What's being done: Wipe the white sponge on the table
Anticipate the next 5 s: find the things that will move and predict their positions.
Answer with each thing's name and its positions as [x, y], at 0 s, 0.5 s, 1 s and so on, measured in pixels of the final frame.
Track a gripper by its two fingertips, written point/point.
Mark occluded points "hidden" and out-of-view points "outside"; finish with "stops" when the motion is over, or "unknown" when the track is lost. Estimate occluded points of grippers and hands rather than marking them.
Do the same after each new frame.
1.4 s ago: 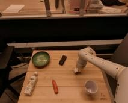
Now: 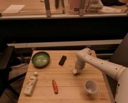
white sponge: [76, 72] [75, 72] [75, 73] [75, 73] [75, 73] [74, 74] [74, 74] [73, 74] [73, 74] [72, 75] [71, 75]
robot's right gripper: [77, 72]/[76, 72] [76, 73]/[76, 72] [76, 73]/[75, 72] [76, 73]/[75, 73] [75, 74]/[75, 73] [75, 74]/[74, 73] [75, 74]/[74, 73] [74, 74]/[74, 73] [74, 74]/[73, 73] [73, 74]/[73, 74] [72, 74]/[71, 74]

